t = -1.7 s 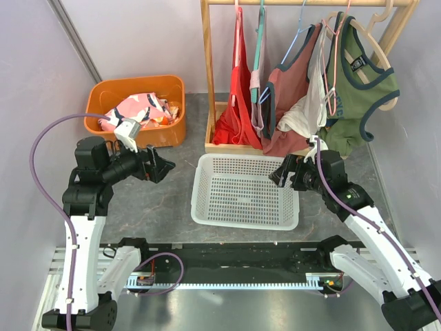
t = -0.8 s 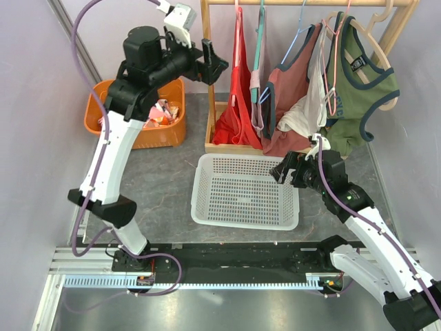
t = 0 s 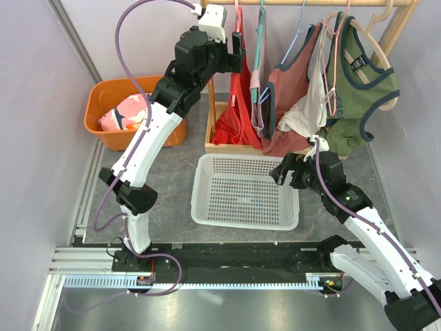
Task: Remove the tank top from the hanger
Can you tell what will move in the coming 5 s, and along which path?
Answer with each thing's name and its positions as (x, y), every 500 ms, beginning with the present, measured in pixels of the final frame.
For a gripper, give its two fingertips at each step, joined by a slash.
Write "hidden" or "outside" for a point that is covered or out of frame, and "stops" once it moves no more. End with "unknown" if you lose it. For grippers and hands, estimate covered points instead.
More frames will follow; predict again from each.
red tank top: (237, 105) (237, 101) (236, 97) (231, 93) (221, 112) (226, 108) (231, 102) (238, 92) (236, 101) (233, 112) (237, 109)
pink plastic hanger: (237, 48) (236, 47) (234, 46) (222, 49) (207, 76) (200, 63) (193, 48) (197, 31) (198, 29) (198, 29) (209, 29)
robot's left gripper: (218, 48)/(244, 52) (228, 59)/(238, 61) (229, 58)/(231, 58) (215, 54)/(216, 54) (191, 97)/(192, 98) (168, 78)/(170, 80) (140, 82)/(142, 84) (162, 59)/(164, 62) (107, 61)/(109, 64) (137, 74)/(139, 77) (174, 56)/(175, 58)
robot's right gripper: (272, 173)/(292, 174) (272, 173)/(292, 174) (272, 173)/(292, 174) (272, 173)/(292, 174) (272, 166)/(293, 167) (273, 163)/(294, 164) (276, 157)/(296, 157) (275, 159)/(295, 158) (273, 159)/(290, 154) (274, 160)/(291, 154) (276, 159)/(295, 154)

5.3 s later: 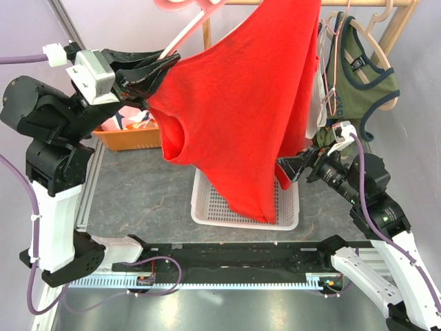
red tank top: (239, 105) (234, 139) (234, 154) (232, 164) (232, 167) (232, 168) (232, 168) (232, 168) (233, 167) (237, 166) (239, 167)
pink plastic hanger: (215, 33) (223, 86) (223, 108) (227, 118) (229, 122) (229, 123) (229, 123) (229, 123) (230, 125) (229, 131) (226, 133)
robot's left gripper: (177, 51)/(179, 53) (181, 109)/(182, 110) (186, 129)/(187, 131) (191, 137)/(192, 139) (194, 142)/(195, 143) (194, 142)/(195, 144) (194, 142)/(195, 144) (194, 142)/(195, 144) (194, 142)/(195, 144) (190, 149)/(191, 150) (187, 155)/(188, 157)
robot's right gripper: (277, 159)/(296, 153) (281, 152)/(300, 145) (283, 138)/(301, 130) (273, 120)/(292, 113) (274, 114)/(286, 109) (275, 119)/(297, 112) (275, 118)/(296, 111) (273, 115)/(286, 110) (278, 112)/(278, 112) (308, 99)/(308, 99) (317, 104)/(317, 104)

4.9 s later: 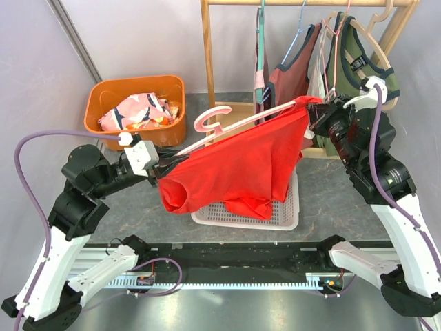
red tank top: (239, 165) (238, 169) (231, 175) (222, 180) (222, 189) (223, 193) (224, 191) (225, 188) (230, 180) (235, 171) (237, 170)
pink plastic hanger: (226, 133) (224, 134) (223, 126) (227, 108) (243, 135) (249, 162) (256, 170) (264, 171) (280, 171) (298, 168) (298, 166)
robot's left gripper: (187, 152)/(188, 154) (185, 153)/(186, 155) (185, 145)/(186, 147) (190, 126)/(191, 128) (212, 146)/(213, 147) (215, 167)/(215, 169) (214, 170)/(213, 172) (217, 166)/(217, 168) (217, 105)/(224, 142) (207, 117)/(219, 148) (223, 114)/(233, 144)
robot's right gripper: (312, 105)/(312, 105) (320, 113)/(320, 113) (313, 138)/(313, 138) (280, 158)/(292, 156) (300, 149)/(320, 134) (279, 164)/(289, 141) (271, 172)/(276, 156) (273, 168)/(273, 168) (292, 174)/(292, 174) (318, 172)/(318, 172) (317, 172)/(317, 172)

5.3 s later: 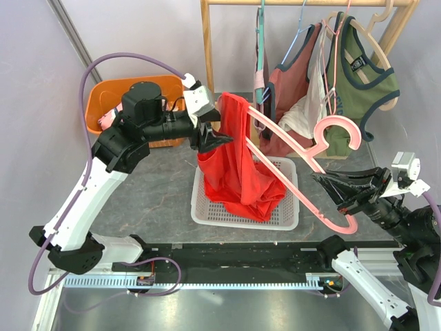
red tank top: (238, 170) (235, 169) (232, 168) (238, 177) (242, 189) (243, 194) stops
pink plastic hanger: (298, 165) (308, 174) (318, 183) (357, 172) (361, 159) (321, 161) (276, 176) (265, 183) (266, 181) (265, 179) (245, 153)
robot's left gripper: (228, 120)/(234, 139) (231, 126)/(231, 126) (214, 98)/(214, 98) (241, 119)/(241, 119) (235, 187)/(235, 199) (228, 162)/(230, 190) (182, 149)/(191, 188) (219, 160)/(218, 195) (223, 166)/(222, 191) (224, 176)/(224, 176) (219, 161)/(219, 161)
robot's right gripper: (314, 169)/(314, 169) (314, 167)/(314, 167) (325, 189)/(325, 189) (385, 184)/(385, 184) (374, 171)/(374, 171) (336, 162)/(336, 162) (282, 183)/(282, 183) (280, 182)/(280, 182) (279, 180)/(279, 180) (279, 178)/(279, 178) (285, 183)/(300, 150)

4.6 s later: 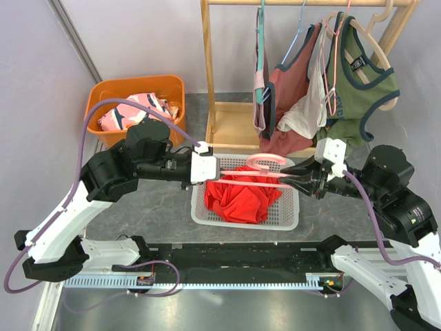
pink plastic hanger: (265, 177) (238, 146) (202, 122) (194, 98) (209, 74) (218, 53) (222, 45) (226, 40) (230, 41) (229, 44) (226, 46)
robot's left gripper: (224, 174)/(224, 174) (211, 154)/(211, 154) (156, 149)/(156, 149) (182, 120)/(182, 120) (189, 81)/(189, 81) (204, 65)/(204, 65) (217, 59)/(217, 59) (217, 54)/(217, 54) (220, 55)/(220, 55) (200, 64)/(225, 76) (167, 80)/(196, 96)
robot's right gripper: (279, 176)/(280, 170) (296, 181)/(315, 149) (333, 147)/(366, 132) (314, 122)/(343, 118) (313, 125)/(339, 120) (300, 129)/(325, 126) (297, 137)/(321, 134) (293, 142)/(316, 138) (294, 145)/(316, 140) (278, 108)/(302, 106) (247, 55)/(272, 56)

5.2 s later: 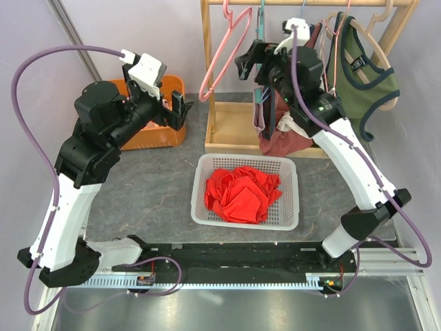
teal hanger: (260, 50) (260, 50) (263, 50) (263, 50) (262, 50) (262, 50) (262, 50) (260, 50) (274, 52) (267, 52) (263, 50)
robot's left gripper: (163, 84)/(192, 101) (164, 89)/(192, 106) (162, 89)/(191, 105) (163, 90)/(191, 107) (163, 91)/(191, 107) (163, 91)/(191, 107) (162, 92)/(189, 108) (163, 97)/(190, 114) (163, 97)/(189, 114) (161, 97)/(188, 113) (160, 100)/(187, 116)
robot's right gripper: (240, 59)/(266, 60) (253, 69)/(281, 73) (273, 68)/(301, 74) (248, 50)/(278, 50) (251, 69)/(275, 67) (266, 68)/(273, 68) (261, 71)/(272, 70) (261, 67)/(264, 67) (274, 57)/(277, 57) (270, 62)/(273, 62) (258, 43)/(275, 43)

